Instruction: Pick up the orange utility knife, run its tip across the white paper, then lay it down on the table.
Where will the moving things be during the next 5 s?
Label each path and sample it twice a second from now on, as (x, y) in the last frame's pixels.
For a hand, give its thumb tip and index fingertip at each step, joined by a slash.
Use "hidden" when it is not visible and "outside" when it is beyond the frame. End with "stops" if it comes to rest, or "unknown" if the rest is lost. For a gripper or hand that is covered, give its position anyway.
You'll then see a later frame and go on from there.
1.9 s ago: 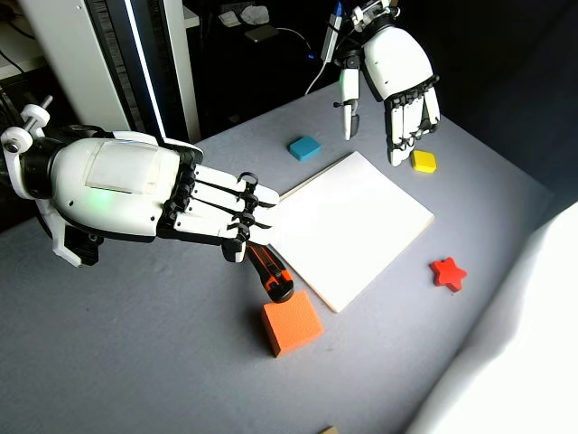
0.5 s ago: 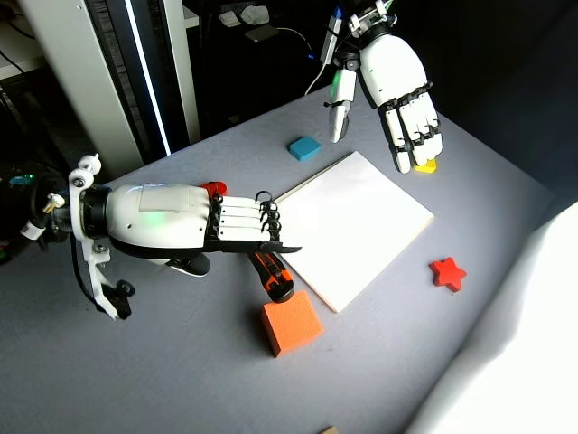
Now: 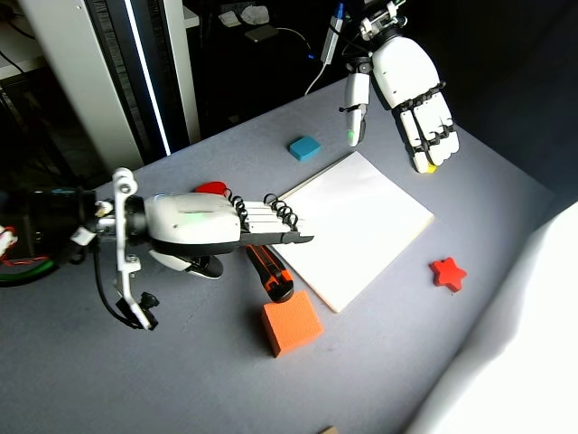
orange and black utility knife: (260, 257) (260, 257) (260, 257) (260, 257) (260, 257) (260, 257) (255, 259) (252, 259) (253, 257) (274, 250) (297, 237)
orange foam cube: (292, 324) (292, 324) (292, 324) (292, 324) (292, 324) (292, 324) (261, 342) (249, 349) stops
left robot hand: (219, 270)/(312, 238) (227, 279)/(325, 263) (226, 283)/(322, 274) (241, 283)/(334, 271) (244, 289)/(330, 285) (252, 287)/(308, 294) (249, 292)/(272, 302) (245, 294)/(255, 305) (244, 292)/(254, 304) (267, 288)/(278, 300) (290, 277)/(302, 285)

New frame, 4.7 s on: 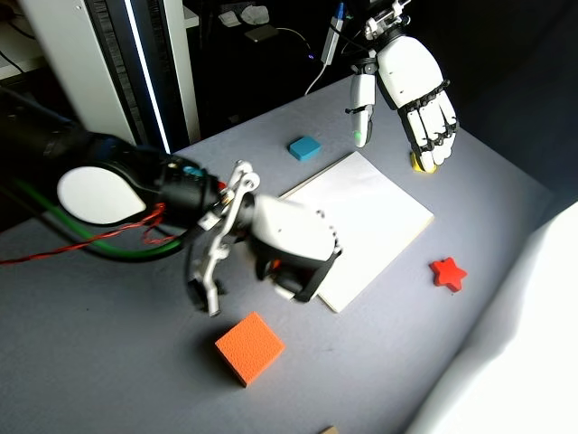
orange and black utility knife: (287, 246) (303, 231) (320, 217) (336, 203) (327, 213) (317, 223) (310, 236) (294, 247) (245, 250) (216, 263) (205, 283)
left robot hand: (282, 286)/(294, 297) (296, 271)/(307, 276) (309, 256)/(321, 255) (323, 241)/(335, 234) (316, 253)/(327, 245) (308, 264)/(319, 256) (301, 273)/(312, 271) (283, 281)/(291, 285) (219, 286)/(213, 288) (195, 294)/(193, 300) (194, 301)/(222, 312)
right robot hand: (359, 146)/(429, 171) (356, 147)/(424, 173) (353, 149)/(420, 175) (350, 150)/(415, 177) stops

